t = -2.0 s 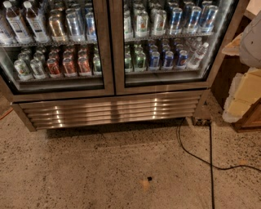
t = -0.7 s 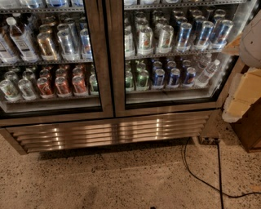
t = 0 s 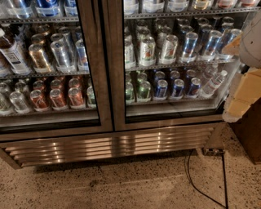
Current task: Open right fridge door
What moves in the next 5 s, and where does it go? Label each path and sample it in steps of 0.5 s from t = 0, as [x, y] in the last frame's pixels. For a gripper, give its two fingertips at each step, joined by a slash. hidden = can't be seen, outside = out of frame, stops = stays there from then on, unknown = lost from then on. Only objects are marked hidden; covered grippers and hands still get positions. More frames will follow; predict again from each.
steel-framed glass fridge door: [181, 60] [181, 65] [181, 67] stops
robot gripper: [223, 51]/[225, 118] [223, 51]/[225, 118] [223, 50]/[225, 119] [224, 50]/[225, 119] [225, 50]/[231, 116] [226, 49]/[238, 111] [227, 52]/[245, 109] [222, 48]/[240, 104] [215, 44]/[233, 98] [207, 33]/[226, 86] [199, 8]/[223, 64]

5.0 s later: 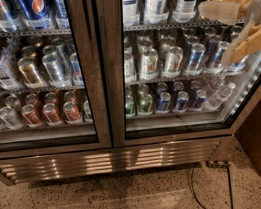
robot gripper: [199, 8]/[223, 64] [196, 10]/[219, 65] [185, 17]/[203, 73] [172, 24]/[189, 81] [163, 28]/[177, 83] [160, 26]/[172, 78] [155, 24]/[164, 73] [142, 20]/[152, 69] [133, 20]/[145, 68] [128, 20]/[141, 69] [124, 20]/[136, 70]

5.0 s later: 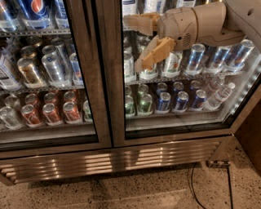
robot gripper: [124, 20]/[136, 70] [123, 21]/[135, 71] [123, 22]/[135, 72] [118, 20]/[131, 71] [114, 18]/[127, 69] [113, 19]/[126, 70] [108, 24]/[123, 73] [104, 27]/[120, 75] [103, 25]/[118, 75] [101, 25]/[116, 74] [101, 25]/[114, 72]

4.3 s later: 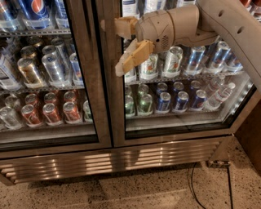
robot gripper: [102, 24]/[117, 74] [101, 25]/[115, 73] [101, 25]/[112, 71] [100, 26]/[109, 67] [100, 27]/[105, 57] [100, 27]/[102, 47] [101, 26]/[101, 44] [100, 27]/[101, 44] [98, 31]/[100, 44] [98, 32]/[100, 43] [98, 34]/[101, 52]

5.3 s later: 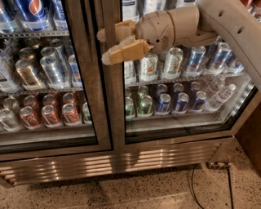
steel-framed glass fridge door: [181, 71] [181, 71] [181, 71] [181, 71] [181, 71] [182, 70] [186, 70] [157, 68] [156, 64] [157, 61] [157, 61]
robot gripper: [98, 36]/[103, 61] [98, 35]/[103, 61] [97, 34]/[102, 60] [98, 35]/[101, 48] [98, 36]/[101, 43] [99, 35]/[101, 43] [102, 34]/[103, 43] [98, 44]/[99, 48] [98, 44]/[99, 48] [98, 49]/[98, 53] [97, 63]/[98, 68]

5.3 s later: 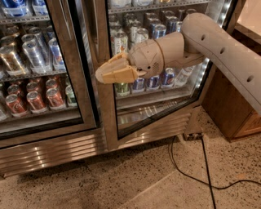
robot gripper: [96, 73]/[97, 78] [92, 89]/[95, 115] [86, 93]/[91, 174] [75, 107]/[79, 198] [83, 113]/[72, 203] [92, 122]/[64, 207] [99, 130]/[60, 207] [104, 123]/[58, 207] [110, 120]/[61, 202] [118, 117]/[66, 195] [125, 115]/[71, 187]

